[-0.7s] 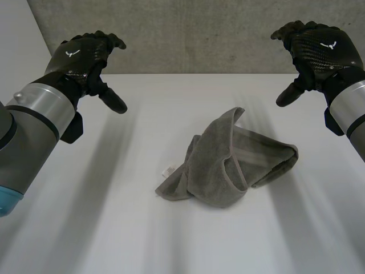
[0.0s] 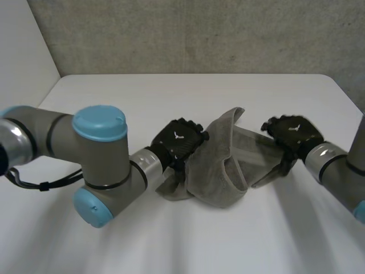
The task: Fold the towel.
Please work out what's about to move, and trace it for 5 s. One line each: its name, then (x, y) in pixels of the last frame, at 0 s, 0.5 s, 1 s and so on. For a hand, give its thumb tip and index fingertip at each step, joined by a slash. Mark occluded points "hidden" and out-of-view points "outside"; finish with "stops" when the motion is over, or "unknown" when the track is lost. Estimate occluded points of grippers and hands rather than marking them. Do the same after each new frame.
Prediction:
gray towel: (226, 162) (232, 172) (238, 182) (237, 183) (234, 183) (231, 186) (229, 189) (226, 190) (157, 69) (175, 133) (180, 160)
left robot hand: (180, 180)/(206, 137) (165, 205)/(189, 160) (150, 229)/(172, 183) (173, 183)/(192, 146) (193, 160)/(206, 145) (183, 169)/(196, 154) (173, 178)/(185, 163) (160, 180)/(171, 164) outside (113, 167)/(120, 149) (112, 183)/(120, 165)
right robot hand: (283, 174)/(263, 129) (285, 191)/(259, 146) (288, 208)/(256, 162) (278, 190)/(250, 154) (260, 182)/(245, 170) (262, 186)/(248, 175) (264, 190)/(250, 180) (265, 191)/(253, 181) outside (261, 164)/(254, 156) (267, 168)/(260, 161)

